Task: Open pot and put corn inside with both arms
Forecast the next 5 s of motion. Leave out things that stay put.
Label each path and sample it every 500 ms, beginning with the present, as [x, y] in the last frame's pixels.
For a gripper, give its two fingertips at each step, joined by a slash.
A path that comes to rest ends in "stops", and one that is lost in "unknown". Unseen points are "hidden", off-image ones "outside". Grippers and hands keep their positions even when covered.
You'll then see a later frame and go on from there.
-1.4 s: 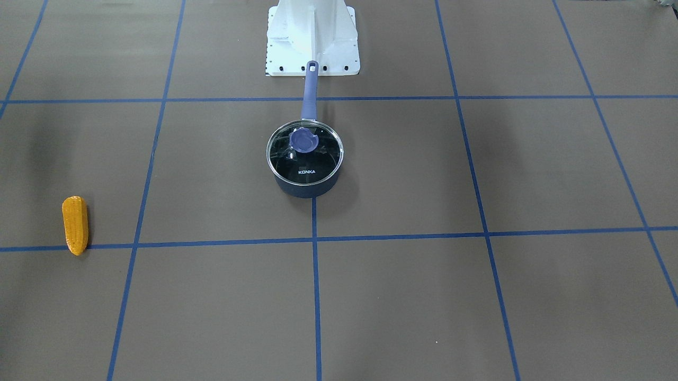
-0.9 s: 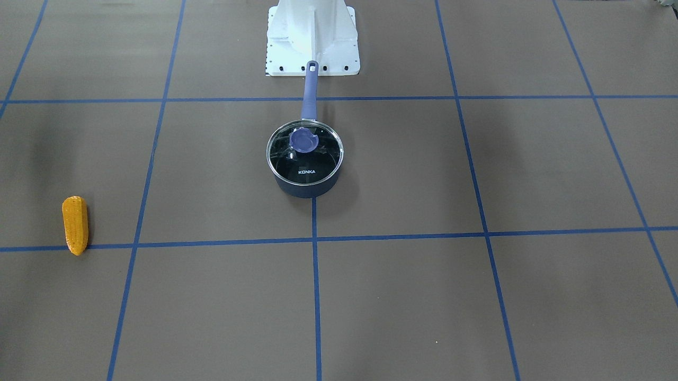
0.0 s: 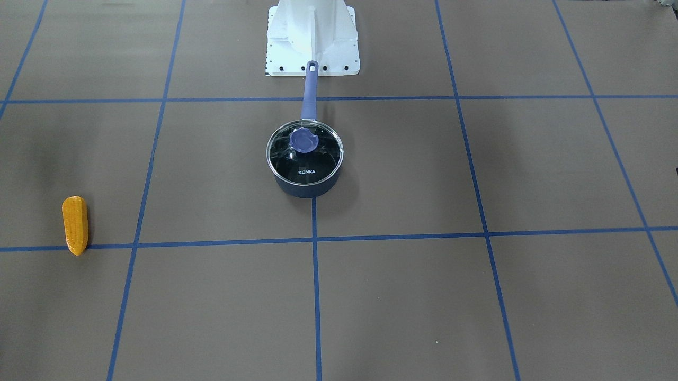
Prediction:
yellow corn cob: [75, 224] [75, 224] [75, 224] [75, 224] [75, 224] [75, 224] [75, 225] [81, 228] [86, 232] [91, 236] [93, 238]
robot's left gripper: outside outside/[644, 192] [600, 214]/[554, 207] [495, 197]/[447, 192] [405, 171]/[358, 165] [356, 156]/[311, 149] [346, 156]/[302, 148] [347, 156]/[303, 149] [347, 156]/[303, 148] [338, 152]/[296, 144] [328, 152]/[289, 144]
robot's right gripper: outside [8, 202]/outside [35, 209]/outside [56, 210]/[6, 221] [68, 215]/[20, 226] [89, 221]/[45, 233] [96, 216]/[54, 229] [91, 214]/[62, 224] [92, 218]/[73, 224] [106, 224]/[87, 231] [107, 225]/[88, 233]

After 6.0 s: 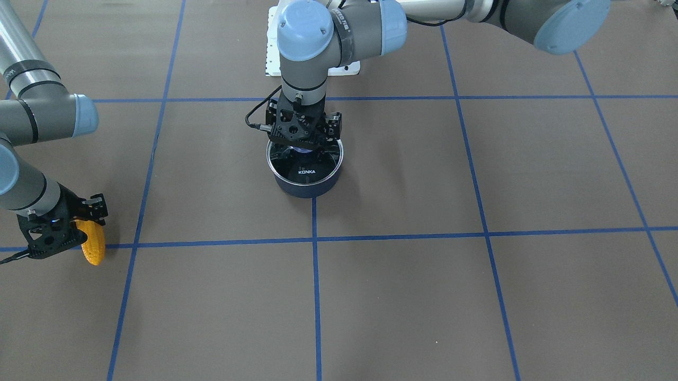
yellow corn cob: [91, 238] [90, 239] [89, 239] [90, 239] [92, 239] [132, 221] [186, 195] [260, 157] [278, 153] [290, 153] [301, 158]
glass lid with blue knob: [304, 151] [303, 151] [302, 151] [300, 150] [298, 149] [325, 160] [363, 175] [414, 192] [439, 199] [463, 204] [493, 201]
robot's left gripper: [324, 146]/[287, 138] [321, 147]/[287, 141] [317, 149]/[289, 143] [314, 146]/[287, 141] [315, 143]/[287, 138] [343, 156]/[314, 149] [390, 174]/[361, 166] [435, 188]/[406, 178] [460, 196]/[430, 185] [482, 201]/[452, 190] [538, 202]/[510, 190]
robot's right gripper: [104, 226]/[85, 233] [103, 226]/[83, 233] [103, 226]/[83, 233] [103, 226]/[83, 234] [109, 225]/[90, 232] [147, 206]/[128, 215] [217, 174]/[200, 183] [274, 143]/[259, 153] [290, 132]/[275, 143] [296, 126]/[273, 143] [301, 124]/[269, 147]

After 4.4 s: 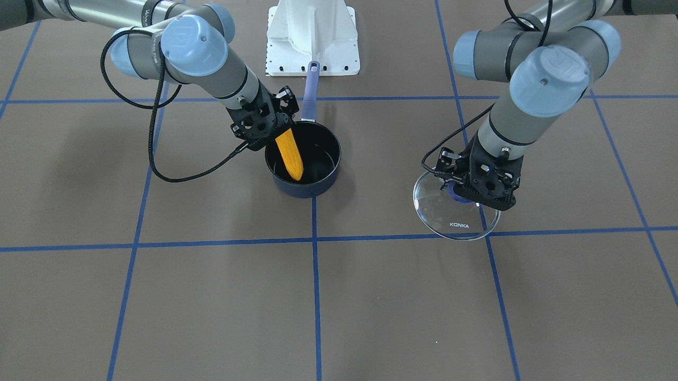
yellow corn cob: [288, 152] [299, 157] [310, 162] [316, 164] stops
glass lid with blue knob: [457, 204] [487, 202] [517, 199] [533, 198] [529, 199] [526, 198] [523, 199] [521, 202] stops
robot's left gripper: [474, 199]/[444, 189] [526, 203]/[498, 191] [556, 197]/[529, 185] [554, 199]/[529, 187] [548, 200]/[524, 188] [544, 199]/[521, 188] [548, 200]/[518, 185] [578, 204]/[540, 187] [669, 211]/[622, 198] outside/[659, 187] outside
robot's right gripper: [293, 129]/[276, 141] [302, 122]/[270, 145] [295, 133]/[261, 156] [289, 140]/[254, 163] [287, 144]/[252, 166] [285, 146]/[251, 167] [285, 148]/[250, 169] [275, 161]/[238, 181] [241, 193]/[197, 210] [167, 221]/[115, 235] [16, 214]/outside

